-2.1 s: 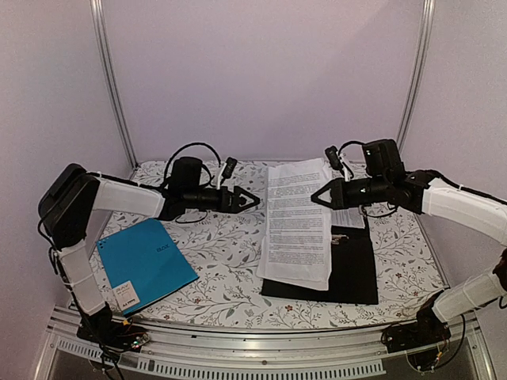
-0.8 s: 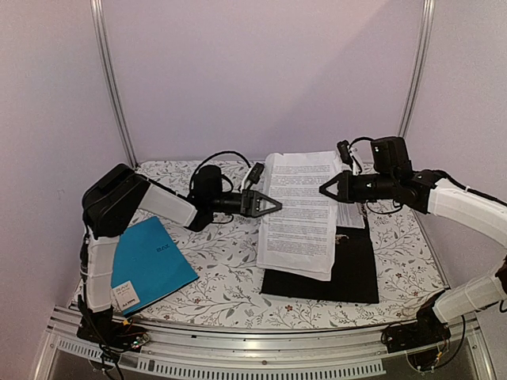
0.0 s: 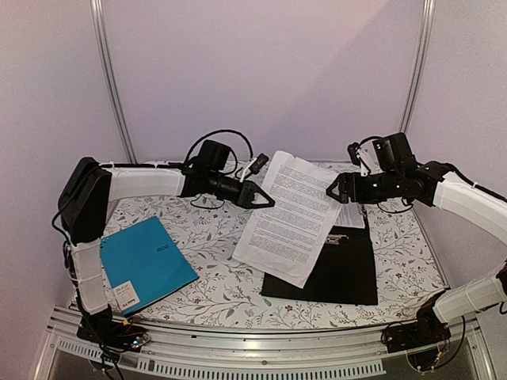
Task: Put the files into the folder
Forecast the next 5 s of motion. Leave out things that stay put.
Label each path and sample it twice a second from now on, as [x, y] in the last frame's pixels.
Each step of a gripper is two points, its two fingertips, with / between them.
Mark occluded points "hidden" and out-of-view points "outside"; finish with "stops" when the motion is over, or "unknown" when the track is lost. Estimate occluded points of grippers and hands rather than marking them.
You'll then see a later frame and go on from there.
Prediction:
stack of printed papers: [290, 218] [284, 246] [301, 278] [304, 291] [303, 293] [303, 293] [302, 293] [302, 294] [301, 295] [300, 294] [298, 291]
robot's left gripper: [274, 205]/[274, 205] [279, 223]/[279, 223] [304, 250]/[304, 250] [310, 256]/[309, 265] [288, 215]/[299, 240] [228, 268]/[253, 277] [232, 282]/[258, 282] [240, 288]/[266, 283] [246, 286]/[270, 281] [245, 285]/[256, 282] [246, 282]/[254, 279]
robot's right gripper: [327, 192]/[347, 194] [346, 189]/[374, 189] [359, 187]/[387, 190] [357, 201]/[385, 204] [347, 235]/[371, 238] [333, 266]/[357, 266] [334, 276]/[358, 275] [329, 281]/[353, 281] [329, 280]/[353, 281] [329, 278]/[352, 280] [326, 276]/[350, 278]

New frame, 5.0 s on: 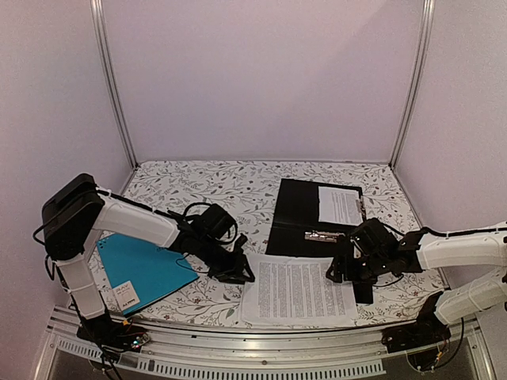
stack of printed papers: [298, 291] [297, 288] [299, 284] [304, 272] [309, 272] [311, 271] [312, 268] stops
robot's left gripper: [246, 281]/[254, 279] [250, 277]/[250, 277] [252, 268]/[252, 268] [260, 252]/[260, 252] [264, 258]/[264, 258] [265, 256]/[265, 256] [266, 252]/[266, 252] [268, 252]/[268, 252] [268, 249]/[273, 248] stops
robot's right gripper: [326, 276]/[349, 278] [326, 275]/[349, 278] [333, 280]/[359, 282] [341, 269]/[370, 269] [349, 267]/[378, 267] [343, 266]/[369, 266] [340, 256]/[365, 258] [340, 250]/[363, 252] [341, 251]/[364, 252] [341, 247]/[365, 248] [342, 245]/[365, 246]

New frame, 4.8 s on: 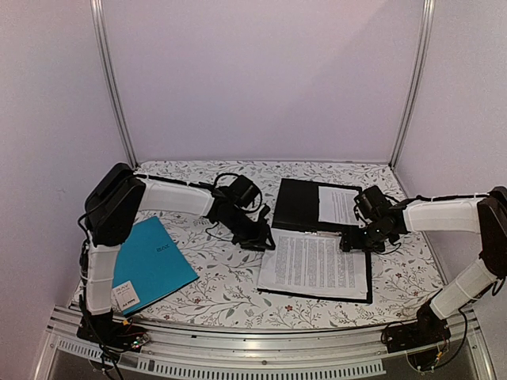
robot's left gripper: [264, 249]/[274, 247] [267, 247]/[277, 246] [269, 246]/[278, 245] [270, 243]/[280, 242] [266, 243]/[280, 243] [259, 246]/[275, 247] [264, 250]/[277, 252] [264, 250]/[276, 252] [259, 248]/[277, 251] [259, 259]/[277, 261] [268, 255]/[286, 256]

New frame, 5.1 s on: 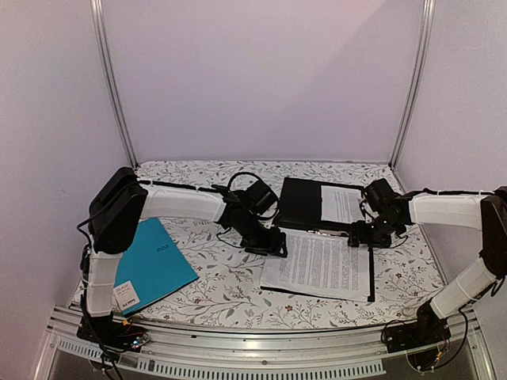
robot's left gripper: [268, 254]/[286, 256] [265, 249]/[287, 253] [249, 239]/[273, 243] [234, 234]/[259, 238] [235, 236]/[259, 239] [234, 238]/[259, 242] stops
robot's right gripper: [349, 242]/[370, 244] [351, 232]/[374, 233] [326, 268]/[349, 256] [319, 292]/[337, 272] [324, 296]/[341, 275] [326, 296]/[342, 274] [328, 295]/[343, 273] [331, 292]/[346, 270] [331, 293]/[348, 270] [335, 298]/[351, 274] [336, 300]/[352, 276]

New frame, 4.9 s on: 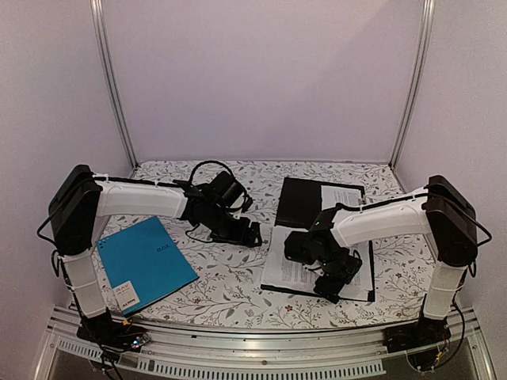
robot's left gripper: [236, 241]/[260, 243] [236, 242]/[261, 244] [236, 242]/[261, 244] [236, 242]/[260, 244] [236, 242]/[261, 244] [237, 243]/[261, 245] [239, 250]/[263, 255] [266, 268]/[284, 277] [267, 274]/[287, 283] [261, 276]/[283, 285] [260, 274]/[281, 283]
robot's right gripper: [336, 300]/[351, 276] [337, 298]/[352, 275] [339, 296]/[354, 272] [340, 294]/[356, 270] [342, 293]/[359, 269] [340, 296]/[359, 271] [331, 287]/[359, 268] [336, 278]/[367, 274] [346, 273]/[377, 275] [347, 278]/[378, 279] [345, 282]/[375, 282]

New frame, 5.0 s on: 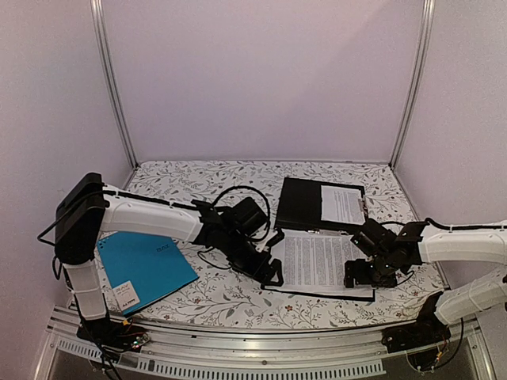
robot's left gripper: [260, 275]/[281, 284] [258, 272]/[280, 281] [255, 271]/[277, 281] [254, 273]/[274, 291] [252, 273]/[272, 292] [251, 271]/[271, 290] [251, 269]/[271, 288] [250, 268]/[270, 287] [252, 268]/[272, 287] [255, 258]/[278, 278] [284, 233]/[307, 246]
robot's right gripper: [345, 281]/[375, 282] [344, 282]/[373, 283] [346, 283]/[376, 283] [346, 282]/[377, 282] [346, 282]/[377, 281] [346, 282]/[377, 281] [346, 282]/[377, 281] [346, 282]/[377, 281] [347, 280]/[377, 279] [342, 248]/[373, 248] [331, 224]/[358, 228]

